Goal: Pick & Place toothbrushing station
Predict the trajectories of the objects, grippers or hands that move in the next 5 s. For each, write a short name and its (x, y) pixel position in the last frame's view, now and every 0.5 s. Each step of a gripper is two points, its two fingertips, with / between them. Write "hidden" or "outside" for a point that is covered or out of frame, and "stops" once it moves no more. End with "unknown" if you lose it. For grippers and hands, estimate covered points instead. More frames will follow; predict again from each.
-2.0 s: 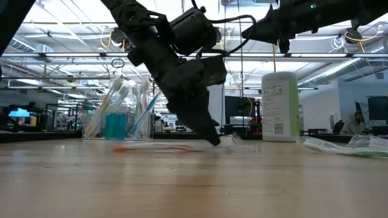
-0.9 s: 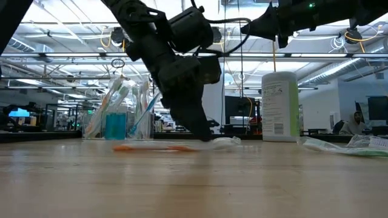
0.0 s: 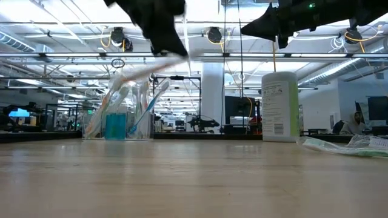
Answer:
wrapped orange toothbrush: (155, 68) (132, 36) (117, 67) (102, 97) (100, 108) stops
robot's left gripper: (187, 59)/(187, 59) (147, 18)/(147, 18) (120, 65)/(120, 65) (109, 84)/(109, 84) (103, 93)/(104, 93) (103, 83)/(111, 83) (119, 66)/(125, 65) (126, 47)/(129, 42) stops
robot's right gripper: (242, 32)/(242, 32) (242, 32)/(242, 32) (242, 32)/(242, 32) (242, 32)/(242, 32) (242, 32)/(242, 32) (242, 32)/(242, 32) (242, 32)/(242, 32) (244, 42)/(244, 43) (261, 70)/(262, 76) (344, 81)/(349, 92) outside

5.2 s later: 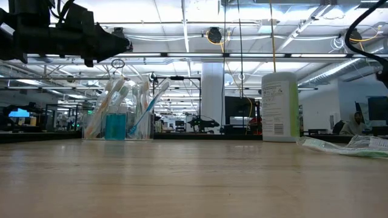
wrapped blue toothbrush: (373, 143) (366, 143) (362, 144) (360, 145) (308, 104) (233, 72) (195, 58) (190, 59) (186, 60) (148, 74) (107, 90)
wrapped green toothbrush: (349, 149) (349, 149) (349, 149) (345, 150) (357, 152) stops
robot's left gripper: (126, 48)/(129, 42) (126, 48)/(129, 42) (126, 48)/(129, 42) (125, 49)/(128, 43) (125, 48)/(128, 42) (140, 32)/(140, 23) (176, 51)/(177, 44) (197, 44)/(199, 37) (191, 47)/(191, 46) (147, 43)/(147, 43) (106, 68)/(107, 68)
robot's right gripper: outside outside outside outside (274, 65)/(274, 65) (216, 26)/(216, 26) (188, 24)/(188, 24) (188, 24)/(188, 24) (187, 29)/(188, 30) (190, 48)/(193, 54) (193, 57)/(196, 62)

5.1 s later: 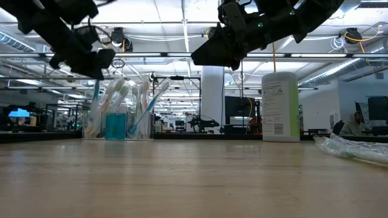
wrapped blue toothbrush: (96, 94) (97, 100) (98, 105) stops
wrapped green toothbrush: (358, 152) (358, 152) (358, 152) (358, 152) (358, 153) (346, 152) (282, 114) (208, 62) (167, 63) (143, 97) (142, 103)
wrapped purple toothbrush: (367, 147) (367, 147) (367, 147) (367, 147) (367, 147) (361, 147) (353, 147) stops
robot's left gripper: (103, 77)/(104, 77) (101, 93)/(103, 93) (99, 92)/(107, 93) (107, 79)/(115, 78) (110, 79)/(118, 77) (111, 79)/(118, 77) (111, 78)/(119, 76) (117, 70)/(125, 67) stops
robot's right gripper: (193, 57)/(196, 62) (194, 58)/(196, 62) (201, 70)/(203, 75) (259, 94)/(262, 104) (325, 130)/(335, 136) (310, 150)/(315, 153) (264, 114)/(264, 114) (199, 21)/(199, 21) (159, 42)/(159, 42) (145, 74)/(145, 74) (143, 91)/(144, 91)

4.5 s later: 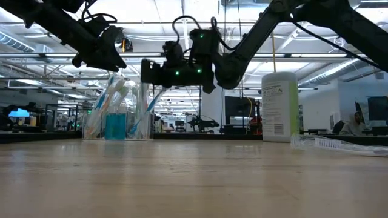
wrapped green toothbrush: (143, 97) (142, 103) stops
wrapped purple toothbrush: (352, 147) (352, 147) (352, 147) (352, 147) (355, 147) (345, 148) (303, 135) (289, 145) (285, 148) (275, 141) (243, 106)
robot's left gripper: (119, 70)/(126, 67) (120, 70)/(126, 67) (120, 70)/(126, 67) (119, 71)/(126, 68) (119, 71)/(126, 68) (119, 71)/(126, 68) (119, 71)/(126, 68) (119, 71)/(126, 68) (119, 71)/(126, 68) (119, 71)/(126, 68) (139, 41)/(138, 33)
robot's right gripper: (145, 74)/(145, 74) (143, 91)/(144, 91) (153, 94)/(159, 92) (239, 97)/(241, 97) (341, 124)/(336, 125) (337, 155)/(327, 155) (270, 121)/(270, 121) (256, 106)/(253, 108) (283, 150)/(270, 150) (272, 159)/(271, 159) (187, 42)/(187, 42)

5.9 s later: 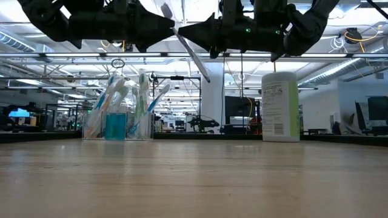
wrapped purple toothbrush: (185, 44) (184, 44) (171, 49) (136, 56) (100, 69) (100, 100) (101, 104) stops
robot's left gripper: (175, 31)/(174, 23) (175, 26)/(174, 21) (173, 34)/(173, 34) (126, 35)/(126, 35) (102, 49)/(102, 49) (104, 88)/(105, 88) (103, 95)/(105, 95) (99, 79)/(106, 79) (95, 50)/(100, 47) (87, 36)/(91, 32) (71, 7)/outside
robot's right gripper: (181, 30)/(181, 30) (181, 31)/(181, 31) (180, 39)/(181, 42) (181, 51)/(183, 56) (181, 51)/(183, 56) (181, 51)/(183, 57) (181, 51)/(183, 57) (181, 54)/(183, 59) (227, 26)/(226, 33) outside/(246, 1) outside/(270, 3)

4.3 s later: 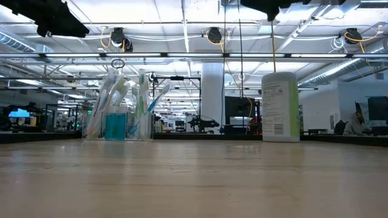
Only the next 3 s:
robot's left gripper: (87, 37)/(91, 34) (81, 16)/(82, 10) (75, 11)/(74, 5) (96, 30)/(94, 24) (101, 40)/(100, 35) (101, 42)/(101, 37) (103, 55)/(102, 50)
robot's right gripper: outside/(240, 4) outside/(259, 6) outside/(283, 9) (295, 30)/(289, 40) (295, 43)/(289, 52) (303, 49)/(296, 57) (302, 50)/(296, 58)

